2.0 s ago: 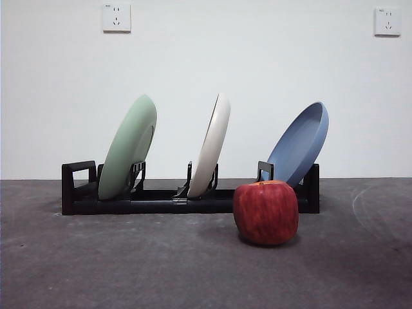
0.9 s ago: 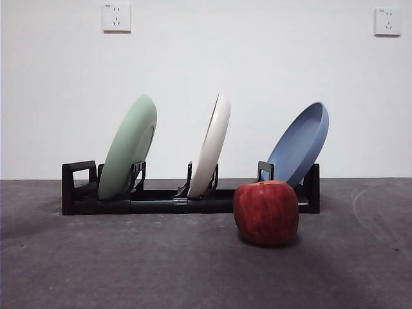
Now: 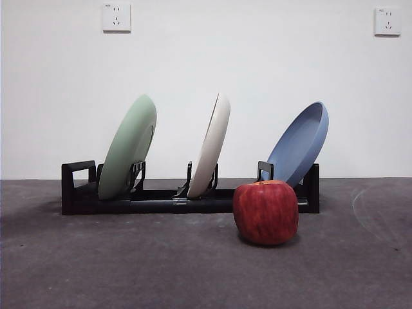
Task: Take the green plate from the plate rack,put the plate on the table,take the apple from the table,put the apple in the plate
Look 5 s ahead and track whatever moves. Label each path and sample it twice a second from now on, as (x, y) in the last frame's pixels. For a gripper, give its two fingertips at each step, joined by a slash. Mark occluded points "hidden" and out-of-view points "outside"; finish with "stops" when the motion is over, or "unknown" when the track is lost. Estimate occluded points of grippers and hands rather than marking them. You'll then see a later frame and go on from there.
green plate: (127, 147) (127, 147) (127, 147) (127, 147) (127, 147) (124, 143) (127, 42) (62, 3) (67, 131) (84, 203) (82, 234)
left gripper: outside outside (123, 86)/(154, 66) (125, 105)/(156, 88) (135, 101)/(147, 95) (131, 109)/(142, 108) outside outside (107, 164)/(118, 169) (116, 196)/(134, 203) (106, 224)/(144, 234)

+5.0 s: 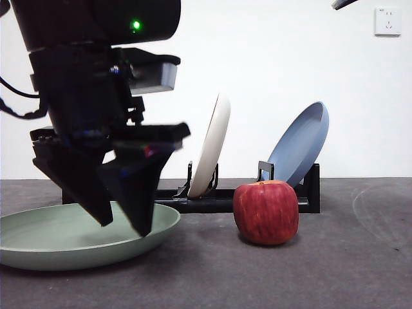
red apple: (265, 212) (265, 212) (265, 212) (265, 212) (265, 212) (267, 210) (188, 72) (78, 25) (86, 167) (95, 208) (95, 208)
right gripper: (333, 6)/(336, 9) (399, 36)/(411, 38) (369, 43)/(407, 51) (250, 113)/(313, 130) (227, 193)/(292, 187) (243, 197)/(291, 187) (170, 48)/(220, 62) (57, 9)/(116, 20) (59, 146)/(119, 151) (66, 193)/(126, 189) (66, 191)/(131, 187)

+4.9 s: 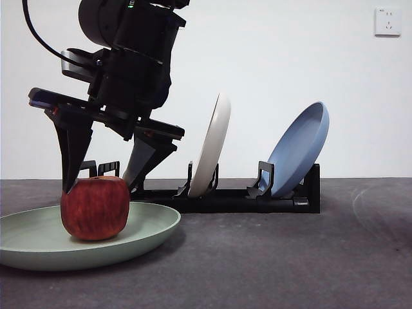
right gripper: (66, 193)/(127, 189) (65, 183)/(139, 178) (53, 28)/(129, 69) outside outside outside outside outside outside outside outside

